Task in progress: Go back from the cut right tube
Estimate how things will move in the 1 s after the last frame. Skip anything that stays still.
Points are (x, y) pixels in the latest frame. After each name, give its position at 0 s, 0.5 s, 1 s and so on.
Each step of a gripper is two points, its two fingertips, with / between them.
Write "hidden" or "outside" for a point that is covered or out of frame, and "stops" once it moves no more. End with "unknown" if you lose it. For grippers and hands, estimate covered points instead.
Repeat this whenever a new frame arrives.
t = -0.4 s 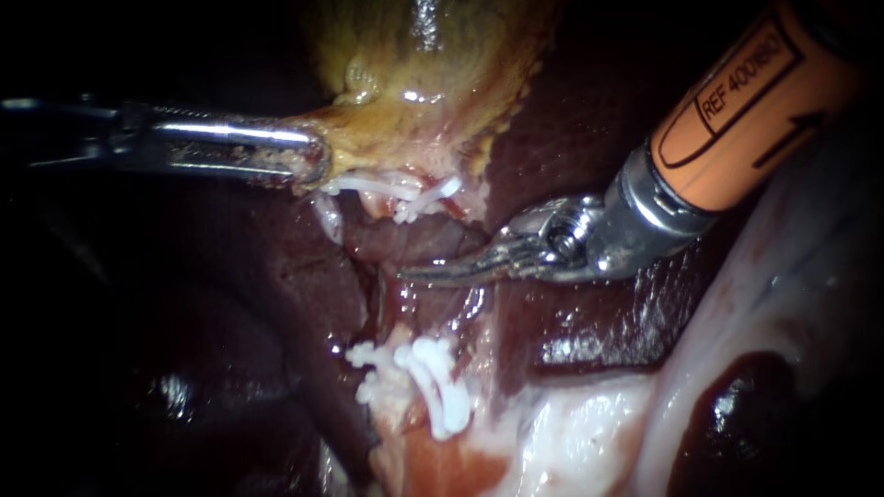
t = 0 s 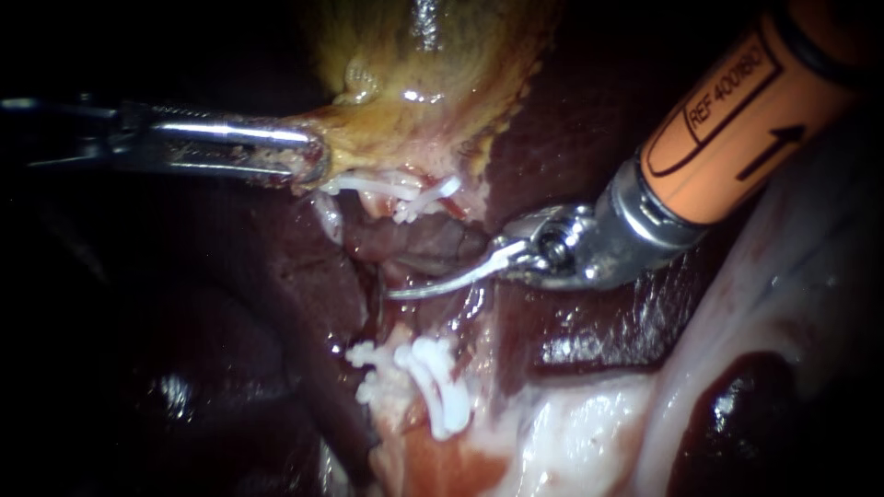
right gripper: (387, 294)/(388, 297) (420, 275)/(421, 333) (559, 243)/(561, 319)

